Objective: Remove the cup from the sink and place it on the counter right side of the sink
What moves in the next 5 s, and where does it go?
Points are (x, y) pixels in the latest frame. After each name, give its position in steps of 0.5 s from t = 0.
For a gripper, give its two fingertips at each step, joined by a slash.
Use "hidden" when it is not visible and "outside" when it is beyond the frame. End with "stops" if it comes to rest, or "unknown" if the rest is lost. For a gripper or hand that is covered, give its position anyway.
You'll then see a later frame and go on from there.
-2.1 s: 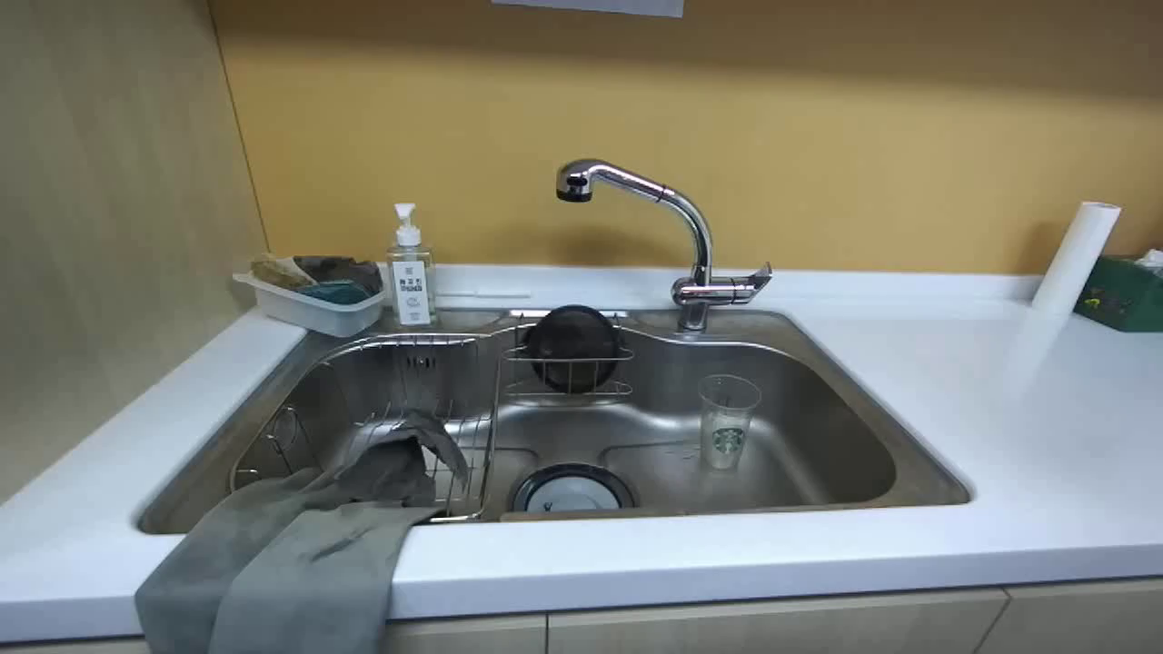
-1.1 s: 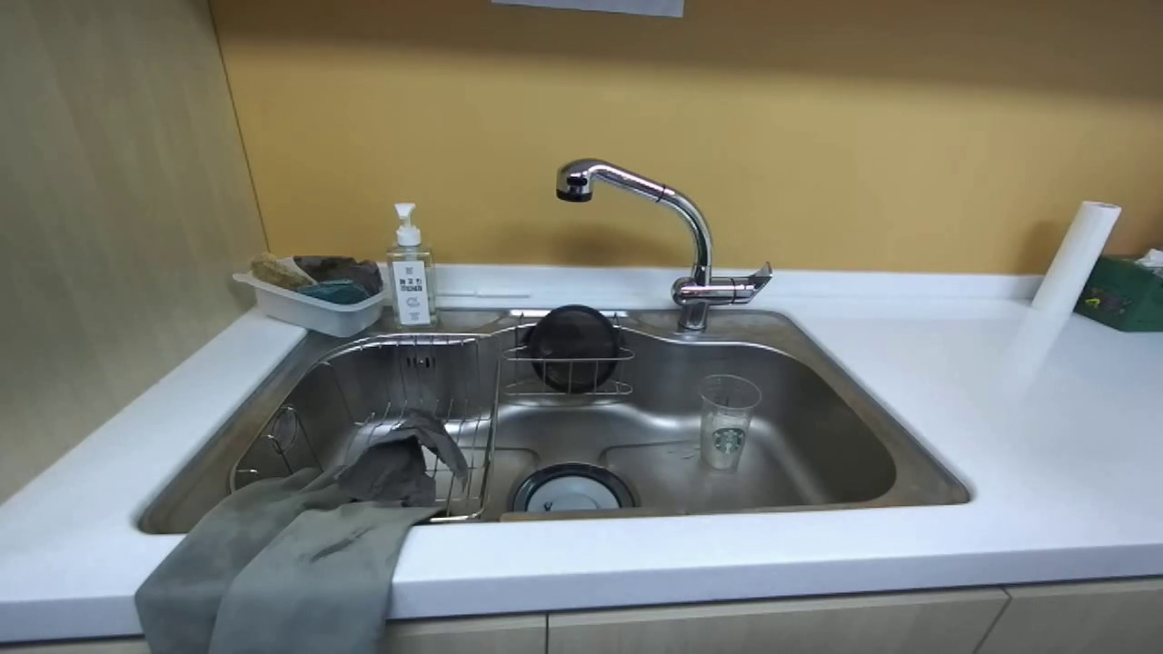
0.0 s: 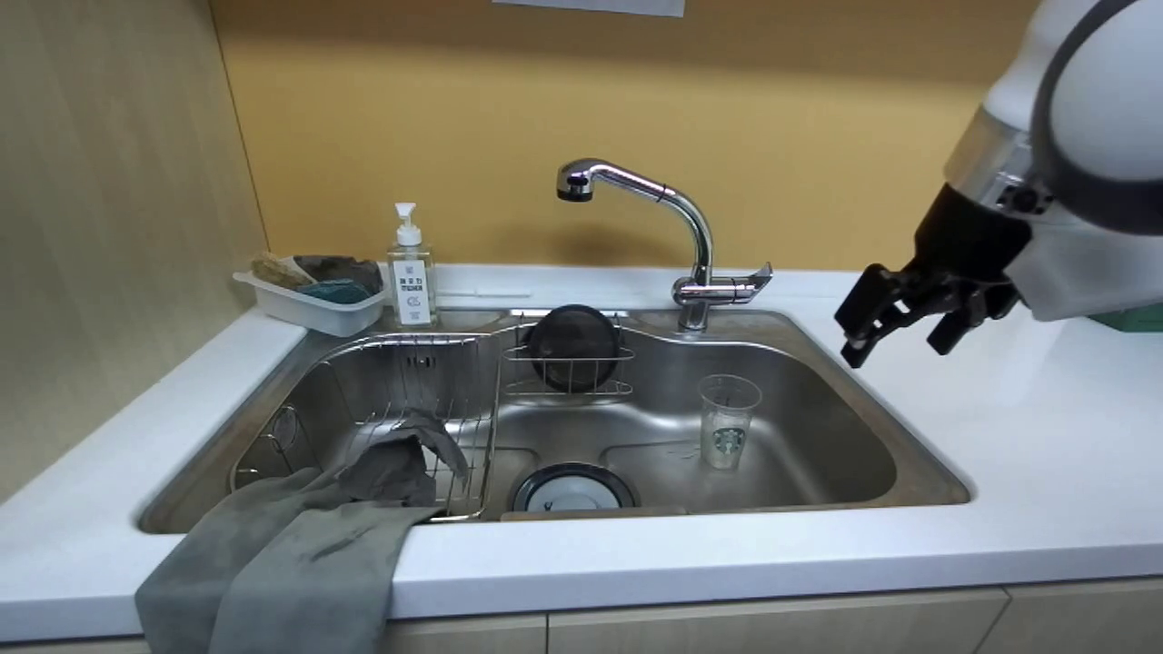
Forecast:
gripper: (934, 345)/(854, 359) (902, 361)/(825, 376) (856, 387)/(788, 406) (772, 405)/(713, 424) (710, 396)/(658, 414) (708, 381)/(657, 399) (732, 372)/(681, 389) (744, 389)/(694, 407) (733, 403)/(683, 419) (717, 412)/(690, 421) (700, 403)/(697, 403)

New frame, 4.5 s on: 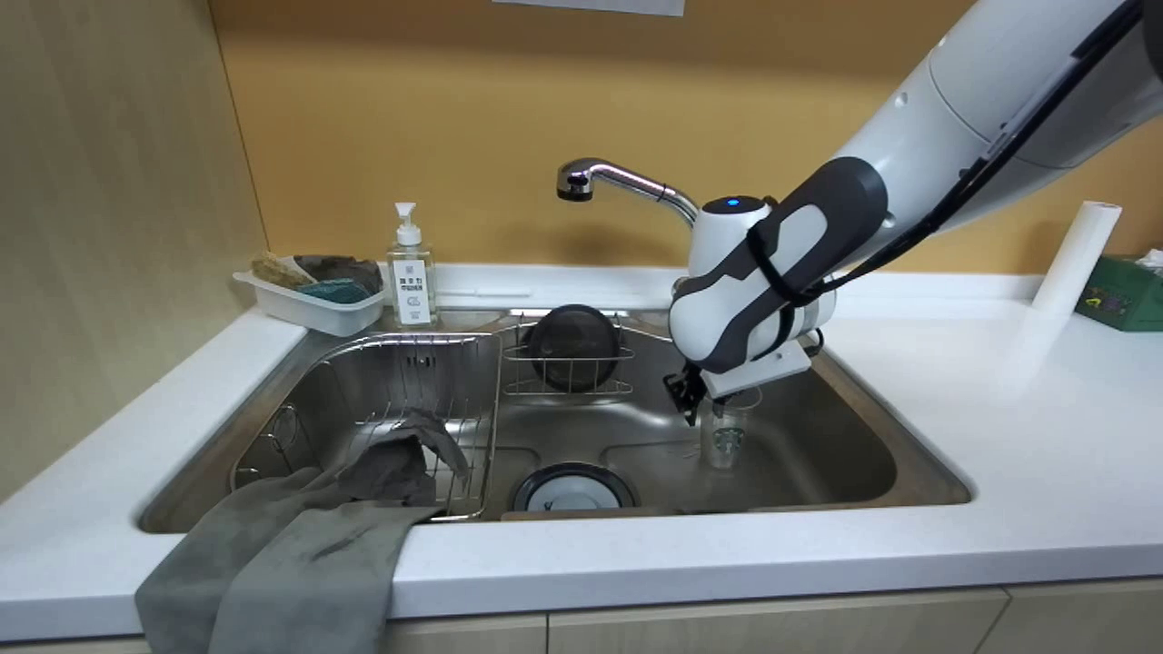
clear plastic Starbucks cup: (727, 421) (723, 401) (723, 378) (751, 342) (778, 306) (826, 278) (914, 266) (959, 292) (988, 330) (1014, 360) (1026, 381)
gripper: (716, 412)/(690, 420) (700, 401)/(697, 402) (698, 356)/(696, 357) (740, 279)/(737, 281) (752, 272)/(749, 274) (804, 235)/(801, 236) (902, 216)/(899, 218) (934, 266)/(931, 267) (960, 306)/(956, 307) (983, 330)/(979, 331) (993, 351)/(988, 352)

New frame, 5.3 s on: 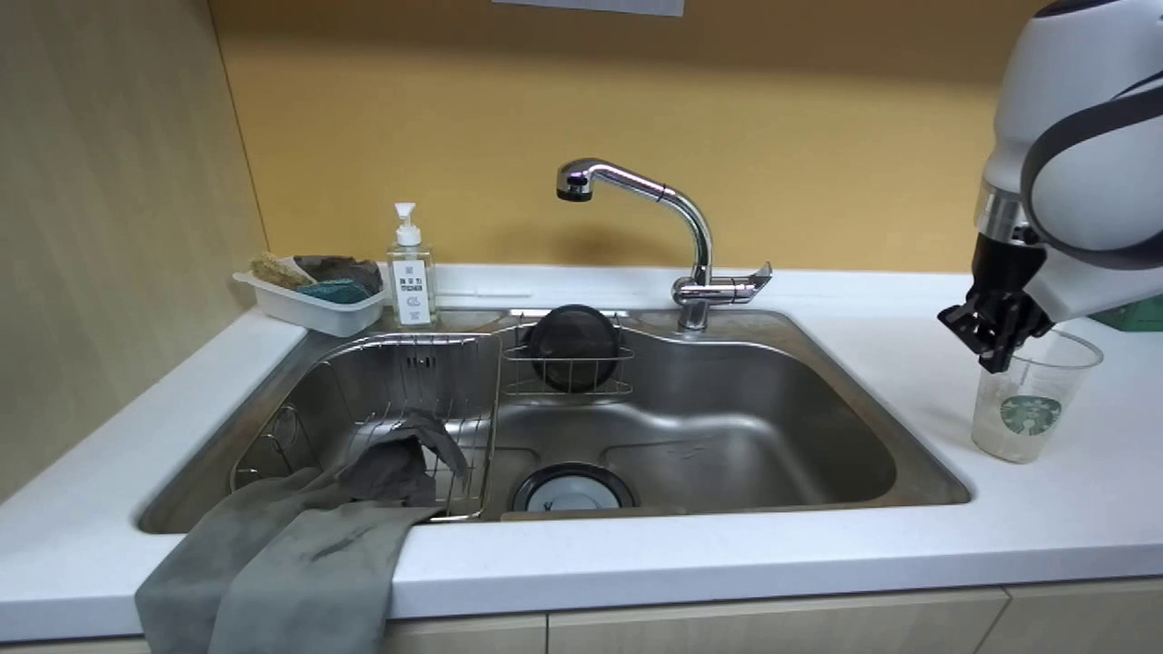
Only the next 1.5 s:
gripper: (994, 364)/(990, 366) (991, 365)/(987, 366) (1001, 365)/(980, 369) (1021, 304)/(957, 322)

